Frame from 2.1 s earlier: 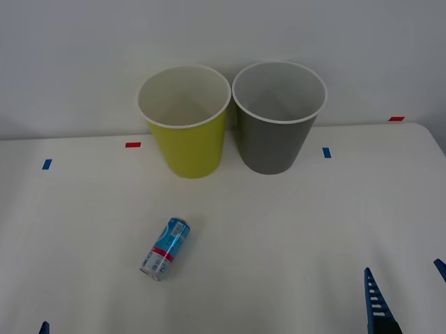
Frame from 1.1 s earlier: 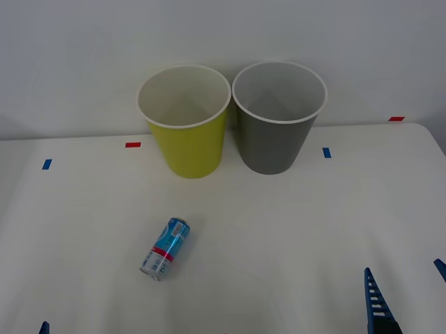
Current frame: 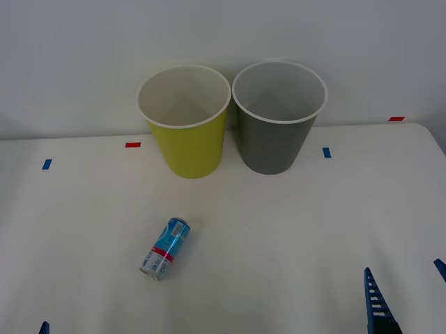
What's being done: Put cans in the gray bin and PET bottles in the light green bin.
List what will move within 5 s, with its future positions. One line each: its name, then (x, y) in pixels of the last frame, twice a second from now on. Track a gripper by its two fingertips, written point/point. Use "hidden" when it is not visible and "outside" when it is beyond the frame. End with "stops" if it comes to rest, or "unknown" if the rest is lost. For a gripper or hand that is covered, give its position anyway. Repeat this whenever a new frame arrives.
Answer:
robot's left gripper: (43, 326)/outside (52, 323)/outside (57, 323)/outside (87, 298)/(28, 286) (124, 280)/(72, 264) (135, 273)/(86, 255) (142, 267)/(96, 246) (143, 261)/(100, 239) (148, 265)/(105, 241) (154, 264)/(112, 241) (161, 269)/(121, 242)

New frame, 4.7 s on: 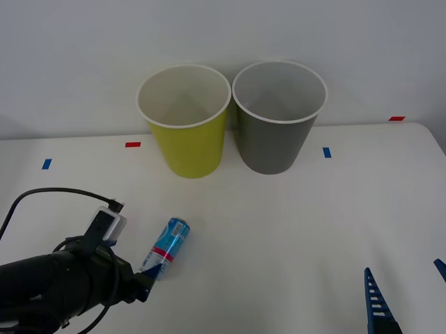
robot's left gripper: (158, 267)/(117, 244) (164, 265)/(124, 240) (173, 263)/(135, 237) (178, 264)/(139, 240) (175, 257)/(136, 232) (188, 258)/(149, 236) (193, 254)/(156, 230) (194, 251)/(156, 232) (188, 246)/(150, 229) (188, 247)/(150, 231) (192, 247)/(154, 232)

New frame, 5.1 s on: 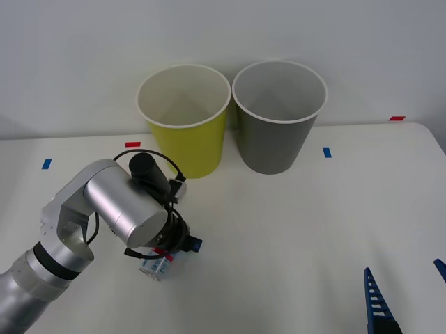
blue and white drink can: (165, 248) (165, 248) (166, 247) (164, 242) (154, 225) (142, 199) (118, 152) (103, 91) (106, 56) (146, 20) (199, 4)
robot's left gripper: (192, 248)/(154, 233) (193, 246)/(163, 234) (181, 238)/(178, 237) (177, 229)/(176, 229) (171, 212)/(170, 211) (160, 183)/(159, 182) (135, 133)/(134, 132) (120, 67)/(119, 67) (118, 36)/(116, 35) outside outside

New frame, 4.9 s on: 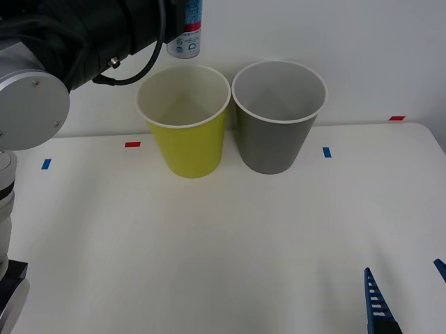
blue and white drink can: (184, 6) (239, 1) (276, 14) (293, 26) (300, 39) (292, 68) (282, 98) (270, 120) hidden hidden hidden
robot's left gripper: outside outside outside outside (316, 10)/(314, 9) (310, 11)/(308, 11) (327, 17)/(287, 3) (337, 15)/outside (327, 4)/outside (236, 12)/outside (160, 42)/(100, 28)

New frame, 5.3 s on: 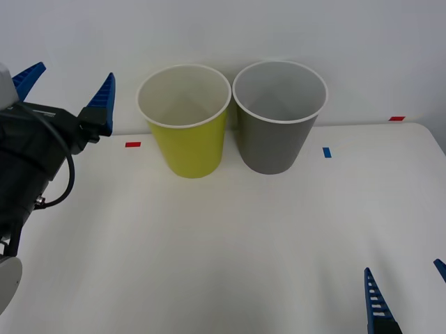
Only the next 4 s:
robot's left gripper: (109, 78)/(45, 68) (65, 122)/outside (49, 154)/outside (54, 222)/outside (54, 268)/outside (63, 294)/outside (63, 301)/outside stops

